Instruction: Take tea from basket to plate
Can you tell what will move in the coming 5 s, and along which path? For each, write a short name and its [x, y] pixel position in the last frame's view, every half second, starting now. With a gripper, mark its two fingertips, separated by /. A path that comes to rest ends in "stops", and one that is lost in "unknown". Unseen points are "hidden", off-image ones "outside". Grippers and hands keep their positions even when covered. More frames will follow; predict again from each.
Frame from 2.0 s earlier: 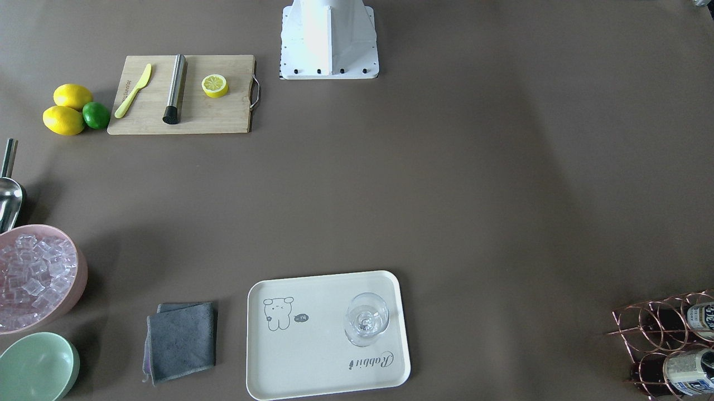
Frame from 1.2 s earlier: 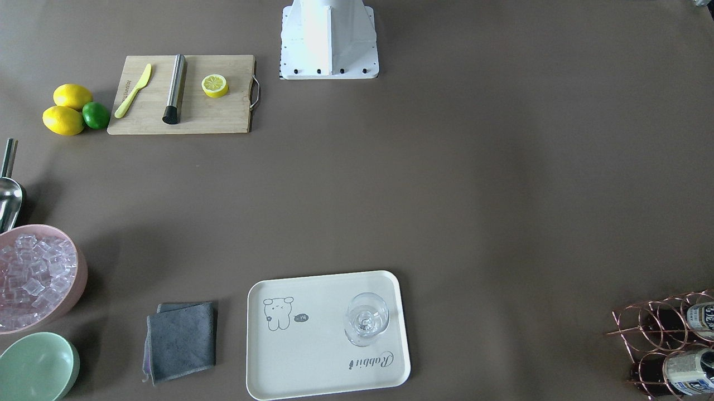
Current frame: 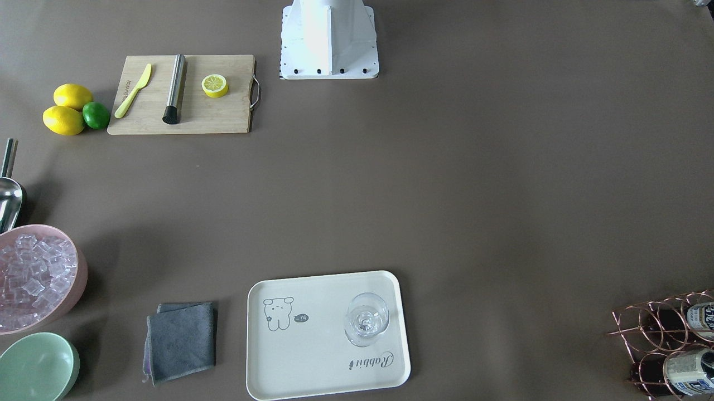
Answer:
copper wire basket: [683, 346] [683, 346] [683, 346] [683, 346] [681, 341] [679, 336] [661, 319] [593, 275] [486, 214] [404, 171] [378, 165]
tea bottle with white cap: [684, 372] [684, 372] [684, 372] [684, 372] [682, 368] [679, 364] [650, 351] [566, 308] [446, 240] [357, 192] [332, 187]
tea bottle with white cap: [694, 321] [694, 321] [694, 321] [694, 321] [693, 316] [693, 311] [672, 292] [600, 249] [488, 190] [404, 149] [376, 143]
tea bottle with white cap: hidden hidden hidden hidden hidden hidden hidden [647, 296] [538, 236] [454, 192] [425, 183]
robot's left gripper: outside outside outside outside outside outside outside [671, 226]/[685, 239] [517, 132]/[524, 143] [404, 107]/[406, 116] [346, 111]/[348, 120]
robot's right gripper: outside outside outside outside outside outside outside outside outside outside [8, 178]/outside

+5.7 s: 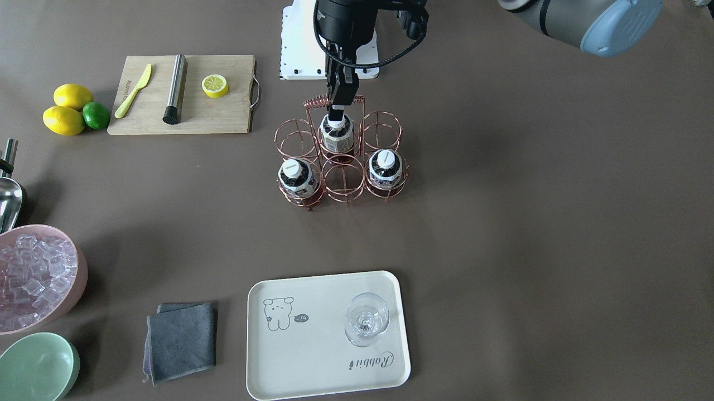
copper wire basket: [341, 157] [343, 155] [344, 153] [346, 150] [346, 150] [346, 149] [346, 149] [344, 147] [341, 143] stops
tea bottle with white cap: [298, 179] [301, 176] [304, 172] [307, 168] [308, 168] [309, 168] [309, 168] [305, 164] [301, 159] [300, 158] [298, 154]
tea bottle with white cap: [337, 136] [339, 133] [341, 131] [343, 128] [343, 127] [344, 127] [344, 126] [341, 124] [338, 121] stops
robot's left gripper: [333, 116]/[335, 124] [329, 115]/[330, 122] [332, 109]/[334, 117] [335, 102]/[337, 109] [343, 95]/[345, 103] [345, 96]/[347, 103] [345, 93]/[347, 100] [344, 90]/[346, 98] stops
robot's right gripper: [11, 173]/outside [16, 172]/outside [47, 170]/[5, 209] [105, 172]/[70, 215] [156, 170]/[129, 211] [179, 164]/[154, 203] [227, 152]/[204, 192] [282, 128]/[266, 172] [300, 110]/[285, 155] [306, 116]/[293, 155] [311, 122]/[302, 149]

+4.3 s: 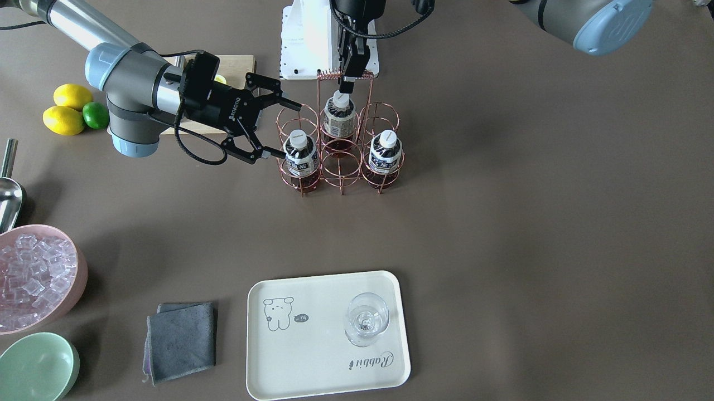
copper wire basket: [340, 143] [339, 143] [335, 143] [332, 144] [333, 142] [336, 139] [341, 138] [427, 169] [534, 217] [643, 267] [688, 282]
tea bottle with white cap: [300, 158] [299, 156] [296, 150] [294, 144] [276, 152] [253, 165] [229, 182] [196, 330] [223, 333] [253, 328] [274, 313]
tea bottle with white cap: [338, 120] [337, 120] [334, 120] [332, 119] [334, 119] [336, 118] [342, 118] [429, 150] [542, 195] [657, 240] [698, 261]
tea bottle with white cap: [384, 157] [382, 158] [380, 159] [377, 160] [378, 159] [381, 158] [387, 158] [478, 194] [582, 243] [687, 293] hidden
robot's left gripper: [343, 89]/[345, 96] [341, 87]/[342, 95] [340, 86]/[341, 93] [340, 86]/[342, 93] [341, 86]/[343, 94] [346, 82]/[348, 90] [381, 78]/[384, 86] [473, 110]/[477, 119] [647, 165]/[656, 177] outside outside
robot's right gripper: [304, 114]/[290, 155] [311, 118]/[299, 152] [311, 128]/[305, 143] [307, 117]/[301, 134] [282, 88]/[274, 109] [249, 98]/[236, 120] [217, 217]/[199, 238] [196, 327]/[173, 344] [235, 335]/[213, 350] [264, 314]/[244, 327] [276, 303]/[258, 315]

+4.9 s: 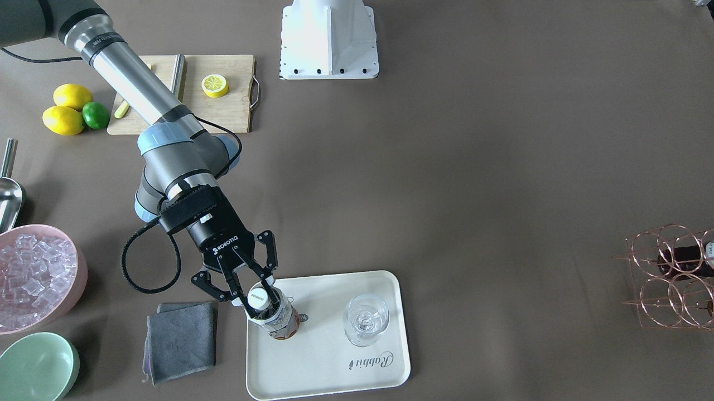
copper wire basket: [687, 278] [691, 293] [694, 307] [693, 315] [692, 324] stops
tea bottle with white cap: [697, 257] [700, 273] [703, 288] [703, 295] [704, 301] stops
robot's right gripper: [275, 304]/[257, 317] [277, 303]/[259, 315] [284, 294]/[244, 321] [270, 301]/[214, 341] [229, 310]/[172, 356] [185, 303]/[134, 345] [46, 274]/outside outside outside outside outside

